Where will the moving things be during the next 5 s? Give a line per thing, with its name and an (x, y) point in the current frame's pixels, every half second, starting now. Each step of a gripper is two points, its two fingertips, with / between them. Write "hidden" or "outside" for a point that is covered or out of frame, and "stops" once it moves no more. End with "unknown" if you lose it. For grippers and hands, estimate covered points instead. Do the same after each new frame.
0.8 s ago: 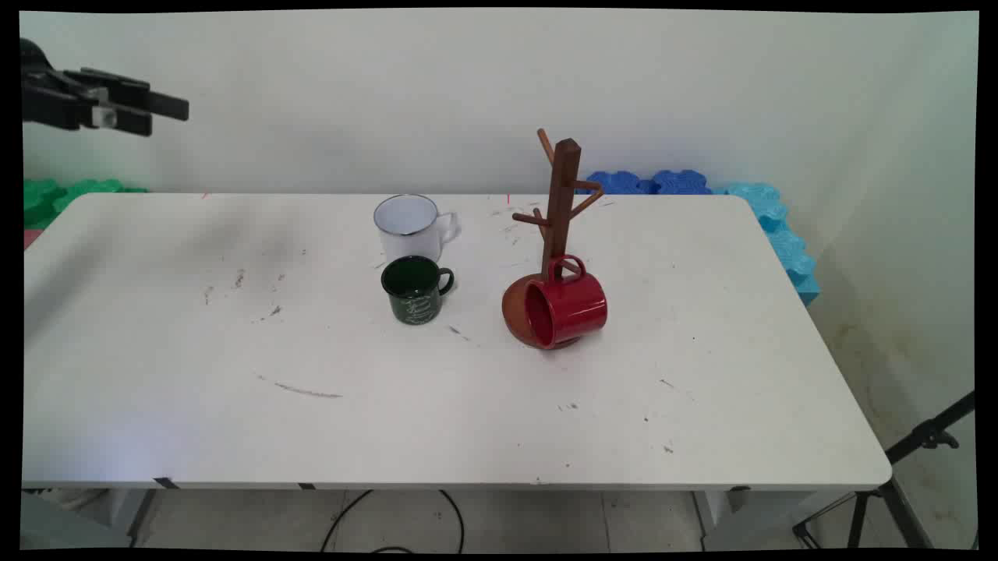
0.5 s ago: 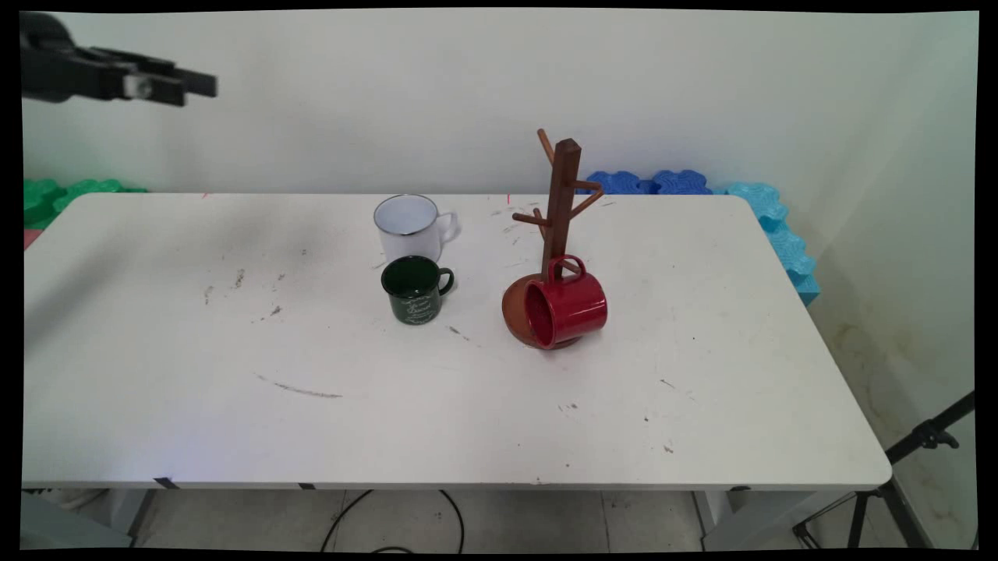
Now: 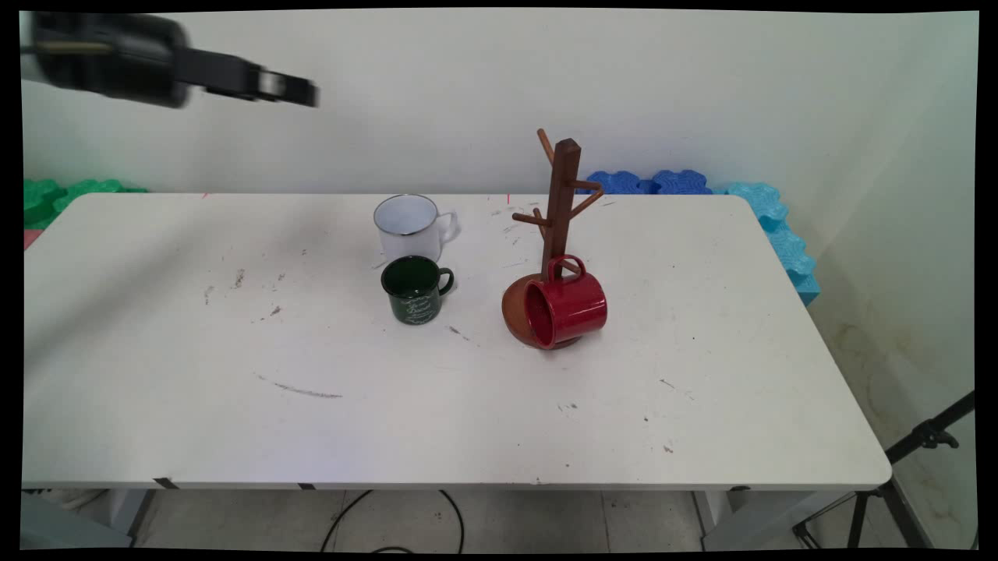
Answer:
black robot gripper: (317, 95)/(309, 90) (425, 160)/(411, 154) (496, 237)/(470, 220) (521, 296)/(486, 268) (542, 318)/(504, 289) (567, 325)/(527, 296) (589, 330)/(550, 303) (589, 324)/(567, 310) (589, 321)/(581, 316) (591, 327)/(584, 321) (593, 333)/(587, 327)

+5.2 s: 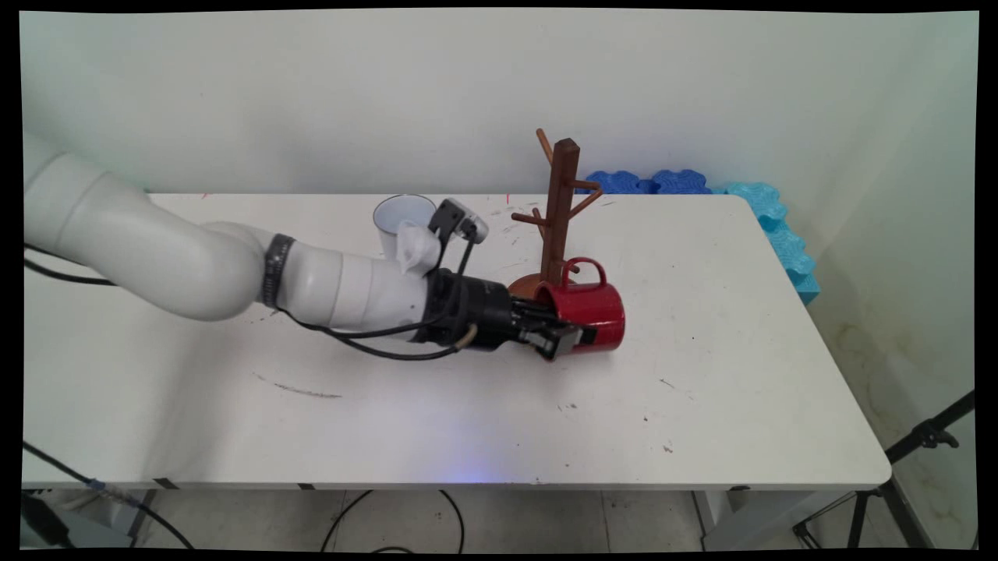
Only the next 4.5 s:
red mug: (582, 312) (549, 304) (516, 296) (473, 288) (410, 278) (382, 291) (384, 308) (395, 323) (405, 332) (422, 341)
black robot gripper: (594, 335)/(588, 329) (557, 330)/(552, 324) (519, 325)/(515, 318) (471, 317)/(469, 311) (401, 304)/(402, 298) (372, 318)/(374, 312) (373, 337)/(374, 330) (380, 353)/(381, 345) (391, 360)/(393, 352) (407, 370)/(409, 363)

